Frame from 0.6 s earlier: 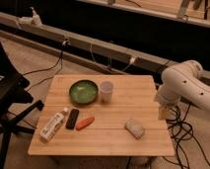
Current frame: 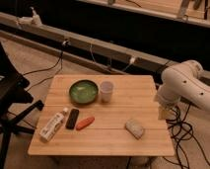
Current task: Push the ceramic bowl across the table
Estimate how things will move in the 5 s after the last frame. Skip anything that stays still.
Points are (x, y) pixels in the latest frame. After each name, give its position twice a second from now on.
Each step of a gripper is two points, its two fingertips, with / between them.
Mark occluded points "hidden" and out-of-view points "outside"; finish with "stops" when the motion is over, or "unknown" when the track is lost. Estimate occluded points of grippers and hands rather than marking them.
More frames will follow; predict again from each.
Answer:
robot's right gripper: (162, 120)/(157, 100) (162, 120)/(157, 100) (162, 120)/(157, 100) (162, 120)/(157, 100) (159, 114)/(156, 101) (160, 114)/(158, 105) (157, 109)/(154, 100) (158, 109)/(155, 100) (152, 107)/(149, 98) (143, 101)/(143, 100) (126, 111)/(124, 107)

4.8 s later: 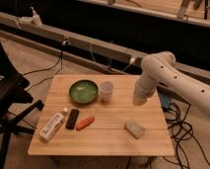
robot's right gripper: (133, 105)/(133, 104) (122, 115)/(118, 103) (129, 115)/(124, 103) (119, 114)/(115, 102) (122, 114)/(117, 102) (118, 111)/(113, 99) (119, 112)/(115, 101) (115, 110)/(110, 98) (116, 109)/(111, 98) (112, 106)/(111, 104) (99, 112)/(98, 111)

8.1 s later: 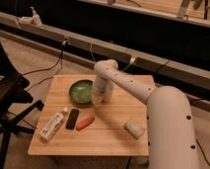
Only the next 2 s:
translucent plastic cup: (107, 91) (108, 91) (109, 91) (110, 91) (111, 90)
robot's right gripper: (95, 103)/(94, 102) (96, 100)/(95, 99) (100, 98)/(100, 97) (101, 99)/(101, 98) (99, 102)/(99, 101)

